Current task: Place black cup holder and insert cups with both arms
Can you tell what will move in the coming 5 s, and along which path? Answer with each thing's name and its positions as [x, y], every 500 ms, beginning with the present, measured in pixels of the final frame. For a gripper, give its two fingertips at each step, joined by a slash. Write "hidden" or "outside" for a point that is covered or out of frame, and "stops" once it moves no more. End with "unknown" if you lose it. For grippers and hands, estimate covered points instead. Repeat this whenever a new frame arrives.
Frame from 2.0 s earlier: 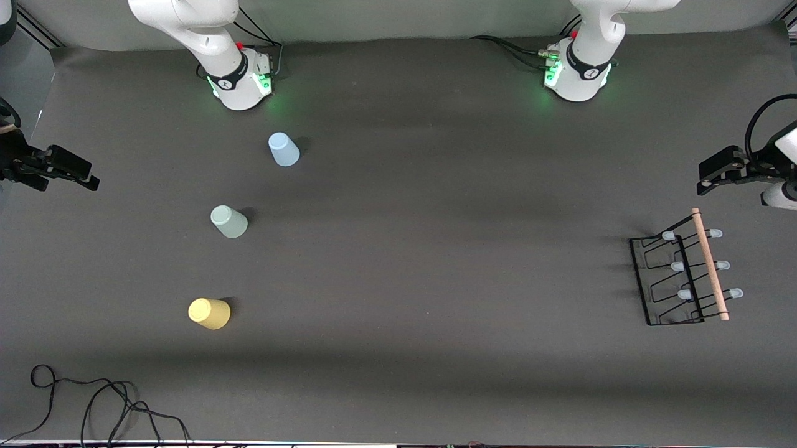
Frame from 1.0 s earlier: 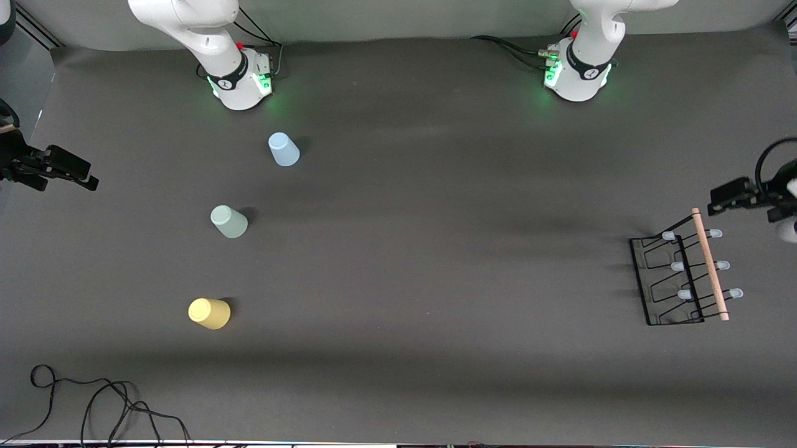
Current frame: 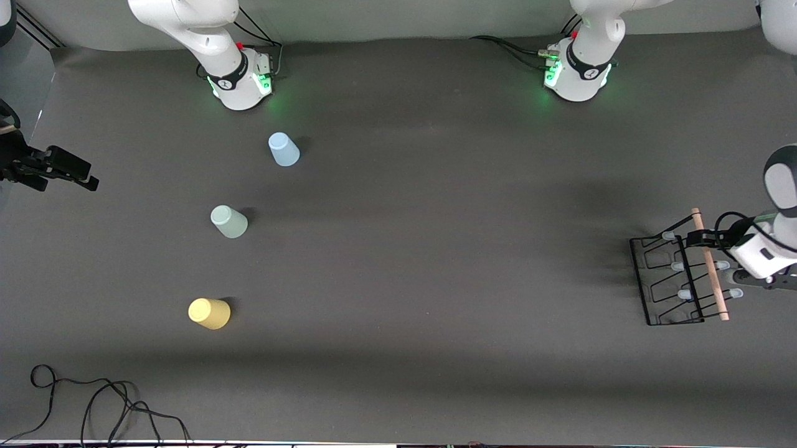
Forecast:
black wire cup holder with wooden handle: [682, 270] [682, 273] [676, 285] [551, 262] [437, 240] [376, 219] [352, 212] stops
pale green cup: [229, 221] [229, 221] [229, 221] [229, 221] [229, 221] [229, 221] [229, 221] [217, 216] [192, 205] [167, 194] [228, 172]
robot's left gripper: [689, 242]/[718, 245] [698, 252]/[705, 253] [690, 261]/[698, 261] [556, 247]/[564, 247] [414, 202]/[421, 202] [348, 190]/[354, 190] [339, 191]/[351, 192] [340, 194]/[380, 196] [476, 220]/[524, 216] [617, 233]/[669, 232] [678, 223]/[732, 220]
robot's right gripper: [48, 187]/[95, 187] [48, 187]/[95, 187] [48, 187]/[95, 187] [52, 186]/[99, 186] [123, 175]/[167, 172] [141, 177]/[181, 174] [183, 212]/[216, 210] [205, 222]/[236, 221] [211, 220]/[233, 219] [153, 199]/[181, 199] [202, 162]/[228, 174]

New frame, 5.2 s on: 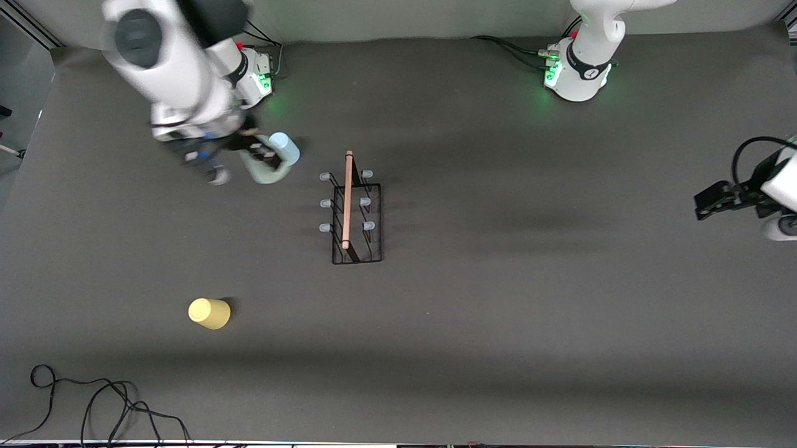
pale green cup: [264, 163] [320, 170] [328, 185] stops
yellow cup: [209, 312] [209, 312] [209, 312] [209, 312] [209, 312] [209, 312] [209, 312] [206, 313] [202, 314] [187, 265] [270, 231]
robot's left gripper: [699, 215]/[754, 213] [692, 197]/[744, 196] [692, 198]/[744, 197] [688, 202]/[740, 201] stops
robot's right gripper: [251, 152]/[274, 167] [310, 162]/[329, 178] [318, 174]/[335, 190] [309, 170]/[333, 194] [242, 191]/[277, 210] [146, 265]/[186, 270] [166, 311]/[203, 312] [187, 313]/[220, 315] [188, 314]/[212, 315] [165, 265]/[192, 268] [266, 219]/[290, 233]

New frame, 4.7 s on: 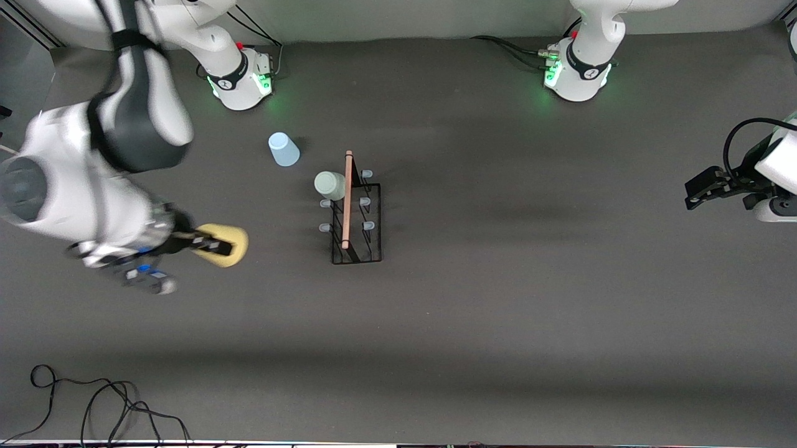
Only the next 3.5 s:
yellow cup: [222, 244] [315, 219] [325, 228] stops
robot's right gripper: [206, 240]/[232, 249] [300, 210]/[323, 226] [312, 218]/[331, 234] [309, 222]/[330, 240] [285, 204]/[315, 229] [212, 183]/[253, 200] [114, 186]/[160, 190] [46, 188]/[91, 190]

